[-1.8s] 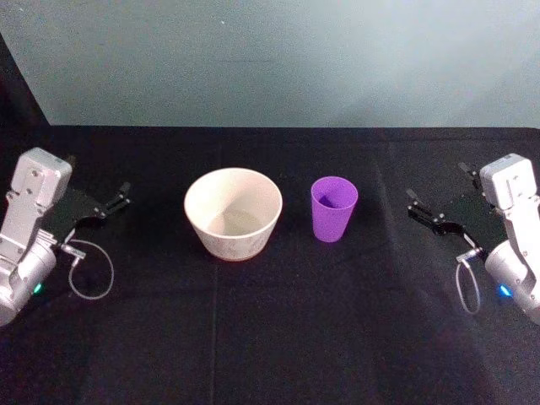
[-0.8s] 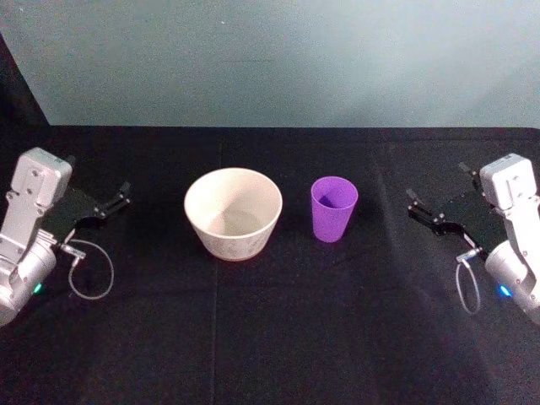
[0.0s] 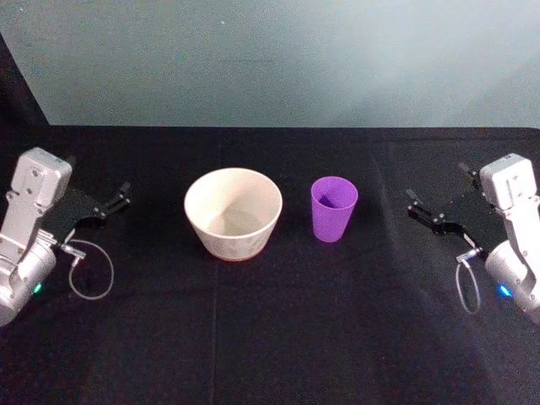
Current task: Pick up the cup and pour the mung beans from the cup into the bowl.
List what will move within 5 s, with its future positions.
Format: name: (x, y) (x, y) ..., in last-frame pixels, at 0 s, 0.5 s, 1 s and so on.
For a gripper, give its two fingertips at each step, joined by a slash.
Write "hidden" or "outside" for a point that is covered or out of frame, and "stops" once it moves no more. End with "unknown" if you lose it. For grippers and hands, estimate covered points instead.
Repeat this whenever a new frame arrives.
purple plastic cup: (332, 208) (332, 208) (332, 208) (332, 208) (332, 208) (332, 207) (332, 207) (331, 207) (333, 197) (337, 183) (338, 181)
robot's right gripper: (411, 196)/(459, 170) (411, 196)/(459, 170) (400, 215)/(446, 187) (355, 238)/(397, 208) (334, 232)/(375, 204) (321, 224)/(360, 197) (308, 220)/(346, 193) (306, 216)/(341, 192) (311, 205)/(339, 185) (316, 189)/(345, 168) (317, 189)/(346, 169)

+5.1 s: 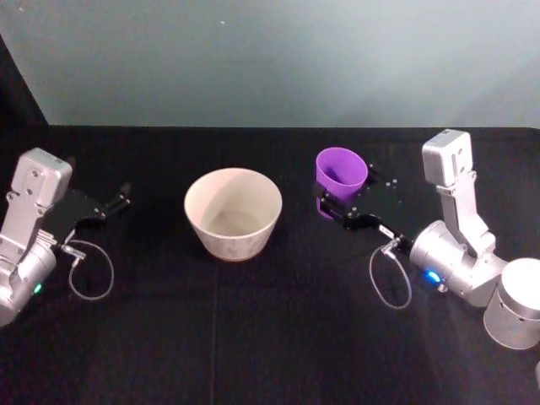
purple plastic cup: (338, 181) (338, 181) (338, 181) (338, 181) (338, 181) (338, 181) (338, 181) (338, 181) (338, 181) (335, 180) (316, 177)
robot's right gripper: (317, 189)/(346, 169) (316, 189)/(346, 168) (316, 189)/(346, 168) (316, 189)/(346, 168) (316, 189)/(346, 168) (316, 189)/(346, 168) (316, 189)/(346, 168) (316, 189)/(346, 168) (316, 189)/(346, 168) (316, 189)/(345, 167) (295, 193)/(323, 163)

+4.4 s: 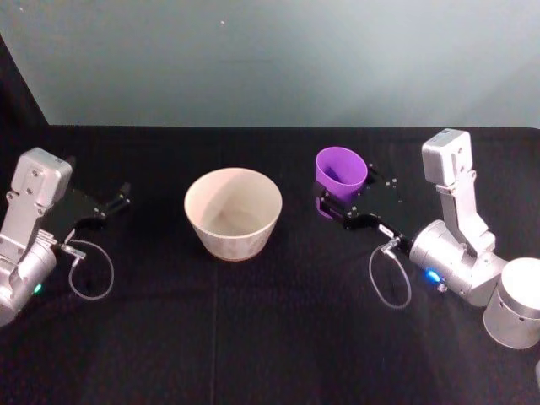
purple plastic cup: (338, 181) (320, 177) (301, 174) (282, 171) (276, 170) (269, 170) (263, 169) (258, 169) (254, 169) stops
green mung beans: hidden hidden hidden hidden hidden hidden hidden hidden (238, 190) (236, 198) (236, 210)
robot's right gripper: (317, 189)/(346, 168) (299, 192)/(328, 164) (282, 190)/(306, 156) (274, 192)/(287, 154) (267, 186)/(273, 147) (260, 185)/(258, 146) (261, 186)/(253, 150) (253, 186)/(243, 151) stops

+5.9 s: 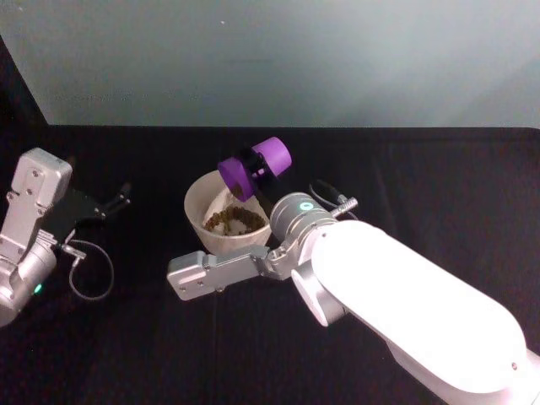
purple plastic cup: (253, 169) (249, 170) (251, 172) (253, 165) (252, 161) (264, 157) (297, 149) (319, 144) (324, 166) (325, 186) (325, 195)
robot's right gripper: (254, 184)/(238, 152) (250, 186)/(233, 155) (254, 186)/(235, 157) (258, 178)/(234, 153) (260, 174)/(232, 152) (266, 170)/(250, 139) (290, 163)/(300, 125) (306, 161)/(333, 128) (305, 172)/(334, 148) (304, 193)/(331, 175) (303, 203)/(329, 185)

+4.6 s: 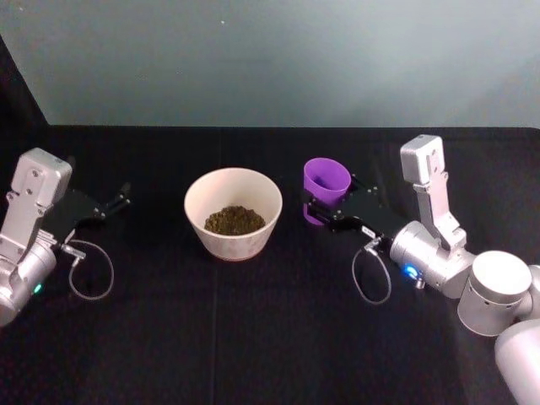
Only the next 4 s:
purple plastic cup: (325, 190) (325, 197) (324, 202) stops
robot's right gripper: (303, 196)/(330, 179) (304, 203)/(330, 185) (301, 202)/(337, 177) (302, 168)/(342, 139) (375, 147)/(422, 124) (382, 188)/(426, 169) stops

